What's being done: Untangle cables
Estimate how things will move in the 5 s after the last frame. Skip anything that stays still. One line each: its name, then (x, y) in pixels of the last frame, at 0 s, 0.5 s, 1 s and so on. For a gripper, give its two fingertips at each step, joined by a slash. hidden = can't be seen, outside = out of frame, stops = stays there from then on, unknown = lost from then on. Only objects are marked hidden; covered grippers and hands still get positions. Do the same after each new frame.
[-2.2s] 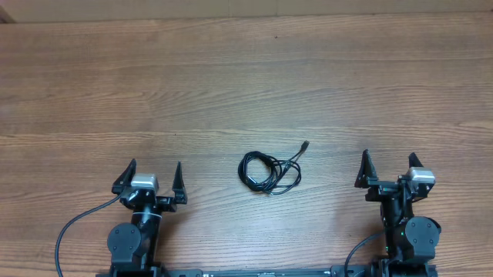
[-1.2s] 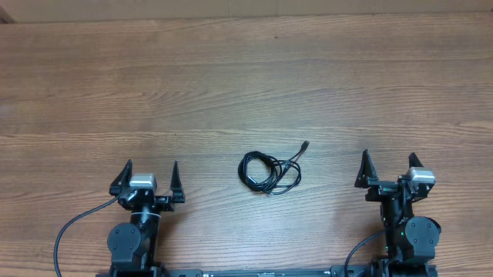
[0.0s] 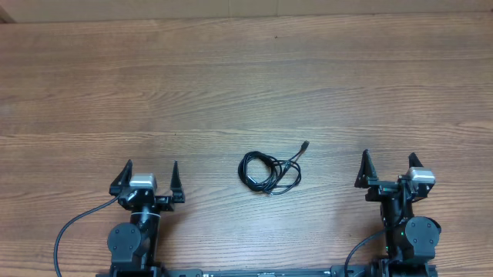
robot's left gripper: (132, 162)/(174, 163) (132, 162)/(174, 163) (132, 162)/(174, 163) (132, 162)/(174, 163) (132, 162)/(174, 163) (132, 162)/(174, 163) (130, 163)/(173, 162) (131, 161)/(174, 162) (148, 159)/(191, 170) (153, 148)/(195, 153) (187, 135)/(216, 135)

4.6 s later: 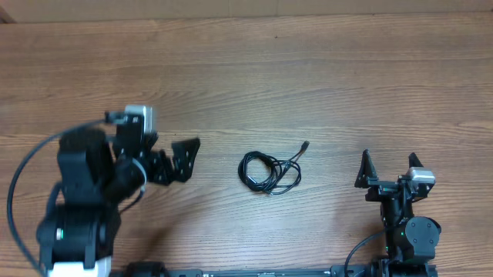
black coiled cable bundle: (270, 171) (270, 171) (270, 171) (270, 171) (269, 171) (262, 172) (241, 156) (255, 144) (257, 144) stops
robot's left gripper: (158, 138)/(198, 143) (192, 138)/(220, 136) (210, 157)/(243, 153) (217, 162)/(242, 150) (228, 179)/(245, 169) (237, 180)/(238, 180) (214, 172)/(214, 172) (220, 167)/(237, 155) (224, 123)/(242, 133) (238, 121)/(249, 138) (240, 136)/(245, 144)

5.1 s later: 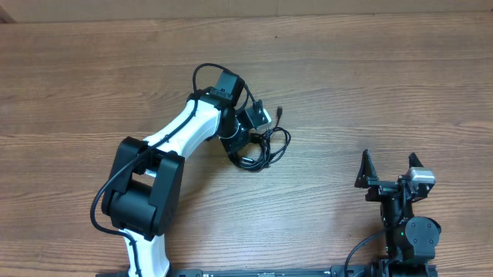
black coiled cable bundle: (260, 146) (260, 144) (261, 143) (261, 143) (259, 143) (245, 141) (231, 121) (236, 127) (246, 135) (250, 144) (252, 139)
robot's left gripper: (242, 138)/(243, 141) (244, 128)/(244, 128) (225, 117)/(245, 135) (226, 137)/(245, 139) (231, 146)/(240, 145) (211, 135)/(212, 135) (198, 113)/(198, 113) (204, 121)/(204, 121) (215, 127)/(215, 127) (221, 135)/(221, 135) (213, 132)/(213, 132)
robot's right gripper: (368, 152)/(410, 155) (368, 152)/(409, 155) (368, 152)/(409, 155) (368, 152)/(409, 155) (368, 152)/(410, 155) (368, 152)/(410, 155) (351, 156)/(380, 153) (341, 163)/(348, 164) (321, 145)/(322, 149) (273, 133)/(275, 143) (272, 130)/(272, 130)

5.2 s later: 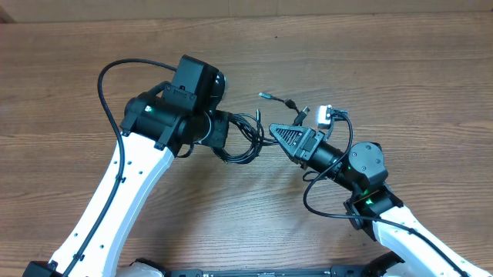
black coiled cable bundle: (253, 133) (251, 129) (251, 129) (243, 125) (243, 125) (243, 125) (245, 120) (252, 120) (260, 124) (263, 126) (266, 128)
robot's left gripper: (214, 128)/(214, 128) (214, 126)/(214, 126) (213, 126)/(213, 126) (207, 121)/(207, 121) (207, 121)/(207, 121) (207, 121)/(207, 121) (207, 122)/(207, 122) (215, 125)/(215, 125) (227, 130)/(227, 130) (230, 131)/(230, 131) (236, 132)/(236, 132)
robot's right gripper: (272, 128)/(272, 128) (261, 137)/(261, 137) (262, 139)/(262, 139) (257, 141)/(265, 147) (255, 145)/(267, 154) (255, 148)/(268, 159) (255, 148)/(268, 159) (260, 135)/(263, 150) (261, 136)/(262, 147) (261, 142)/(261, 143) (262, 140)/(262, 141)

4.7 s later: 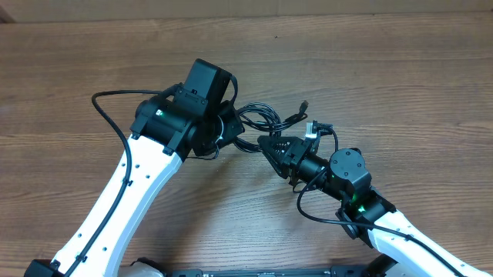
black coiled cable bundle: (263, 127) (267, 129) (263, 125) (258, 122) (253, 128) (249, 134) (249, 136) stops
robot's left gripper: (232, 131)/(233, 131) (232, 133)/(238, 130) (152, 129)/(186, 104) (146, 123)/(180, 103) (194, 114)/(219, 104) (227, 110)/(241, 107) (230, 107)/(242, 110) (192, 108)/(210, 104) (190, 110)/(210, 105) (191, 121)/(212, 116) (180, 111)/(204, 127)
robot's right gripper: (260, 140)/(261, 144) (262, 140)/(262, 141) (261, 138)/(261, 138) (258, 134)/(258, 134) (254, 141)/(254, 141) (252, 147)/(252, 147) (251, 149)/(251, 149) stops

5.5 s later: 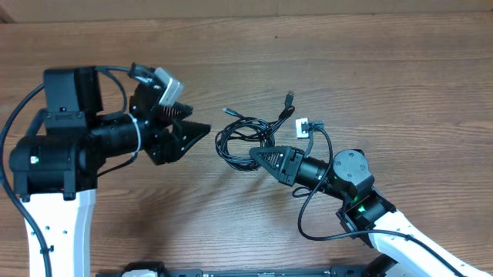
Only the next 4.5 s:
black coiled cable bundle: (251, 138) (251, 141) (250, 144) (250, 146) (250, 148) (250, 148) (251, 145) (256, 138) (256, 139) (253, 145)
robot's left gripper: (195, 112)/(212, 128) (225, 93)/(243, 112) (261, 99)/(280, 118) (258, 99)/(278, 118) (258, 111)/(278, 129) (270, 120)/(285, 135) (273, 118)/(273, 118) (262, 121)/(262, 122) (263, 130)/(263, 130) (265, 146)/(265, 146)
robot's right gripper: (253, 151)/(253, 151) (253, 154)/(253, 154) (253, 156)/(253, 156) (253, 159)/(253, 159) (254, 160)/(254, 160) (254, 160)/(254, 160) (255, 158)/(255, 158) (261, 149)/(261, 149) (265, 144)/(265, 144) (263, 150)/(263, 150)

